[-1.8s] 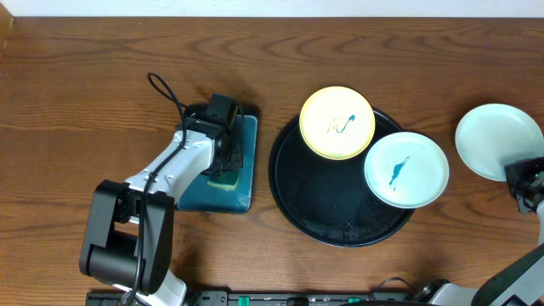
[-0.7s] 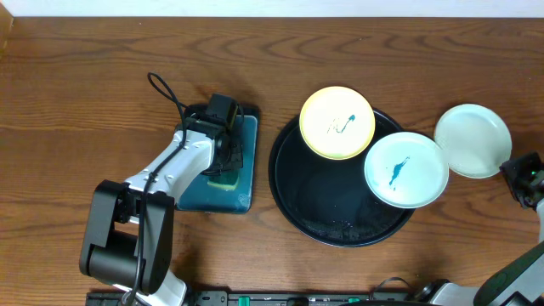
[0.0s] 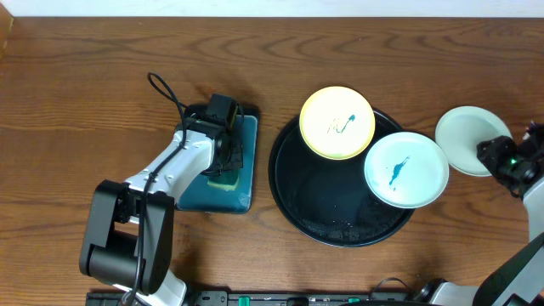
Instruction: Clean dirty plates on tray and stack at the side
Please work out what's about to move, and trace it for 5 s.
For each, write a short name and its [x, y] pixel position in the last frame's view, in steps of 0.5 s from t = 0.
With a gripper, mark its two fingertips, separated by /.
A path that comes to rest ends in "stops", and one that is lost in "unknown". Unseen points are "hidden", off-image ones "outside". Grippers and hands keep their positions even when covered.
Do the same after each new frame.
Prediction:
light blue plate: [406, 170] [406, 170] [406, 170] [406, 170] [406, 170] [406, 170] [400, 168] [394, 174] [376, 173] [348, 182] [335, 190]
robot's right gripper: [480, 144]/[489, 156] [459, 145]/[473, 153] [450, 174]/[465, 181] [441, 180]/[456, 188] [443, 183]/[450, 186] [441, 182]/[445, 184] [435, 180]/[435, 180] [431, 188]/[431, 188] [413, 188]/[413, 188] [384, 186]/[384, 186] [370, 197]/[370, 197]

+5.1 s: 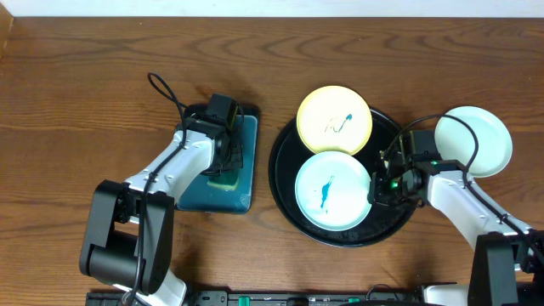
green and yellow sponge: [224, 169] [224, 169] [222, 168] [220, 154] [219, 161] [220, 169] [220, 169] [220, 160] [224, 147] [227, 140] [227, 134]
robot's left gripper: [220, 165]/[222, 165] [220, 165]/[222, 165] [220, 165]/[221, 165] [213, 147]/[215, 147] [215, 159]/[216, 159] [217, 167]/[218, 166] [217, 167]/[218, 167] [215, 160]/[217, 159] [224, 142]/[226, 142] [221, 138]/[223, 138] [222, 132]/[224, 131]

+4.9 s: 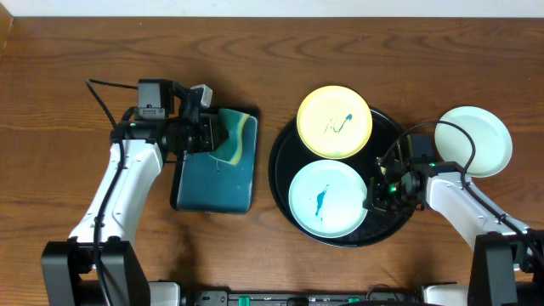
green and yellow sponge: [229, 137] [221, 125] [223, 124] [224, 123] [224, 123] [224, 124] [224, 124] [224, 124] [224, 124] [222, 128] [218, 139]
robot's left gripper: [223, 135]/[224, 135] [214, 123]/[215, 123] [217, 121]/[217, 121] [217, 121]/[217, 121] [217, 121]/[217, 121] [217, 122]/[218, 122] [217, 123]/[218, 122] [217, 123]/[218, 122] [217, 123]/[218, 122] [217, 123]/[217, 123] [208, 141]/[209, 141]

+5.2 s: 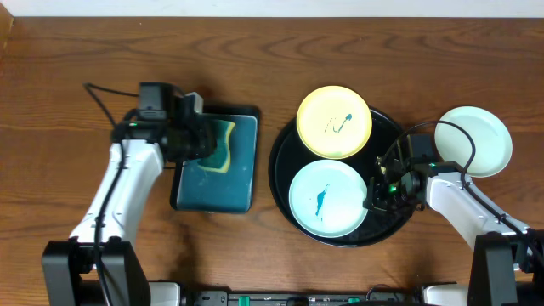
green and yellow sponge: [217, 146] [223, 152] [233, 161] [239, 167] [243, 169] [246, 171] [248, 169] [250, 162] [251, 154] [278, 168] [310, 186]
robot's left gripper: [211, 145]/[212, 145] [217, 149]/[219, 149] [231, 158]/[232, 158] [239, 162]/[241, 162] [239, 163]/[241, 163] [246, 166]/[247, 166] [247, 167]/[248, 167] [245, 166]/[246, 166] [243, 151]/[244, 151] [272, 137]/[273, 137] [313, 179]/[314, 179]

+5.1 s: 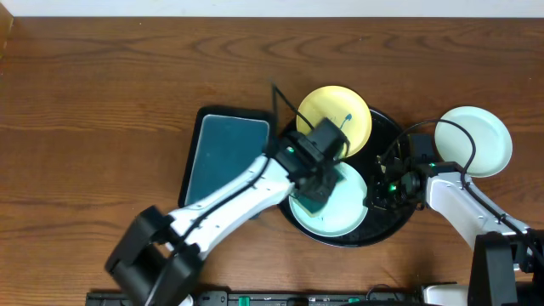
green and yellow sponge: [317, 190] [321, 192] [325, 195] [329, 197] [329, 203] [327, 193] [323, 194] [329, 210] [337, 209] [331, 190] [318, 190]
robot's left gripper: [316, 186]/[318, 187] [332, 199]/[334, 200] [333, 195]/[335, 196] [328, 193]/[330, 194] [326, 199]/[328, 200] [320, 187]/[321, 188] [315, 190]/[316, 190] [333, 211]/[334, 211] [336, 204]/[337, 204] [322, 183]/[323, 183] [306, 184]/[307, 185]

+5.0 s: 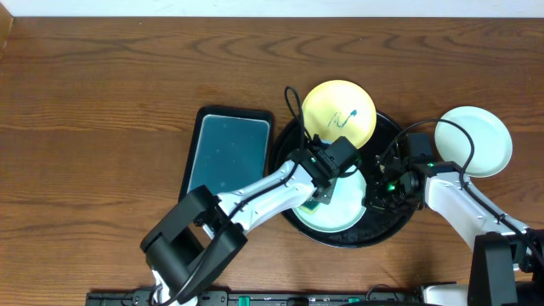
robot's left gripper: [306, 184]/[307, 185] [321, 176]/[323, 176] [316, 178]/[322, 179] [311, 182]/[322, 185] [307, 189]/[317, 192] [306, 191]/[316, 194] [310, 191]/[311, 191] [310, 186]/[314, 187] [302, 186]/[319, 190] [302, 190]/[316, 193] [303, 190]/[316, 193]

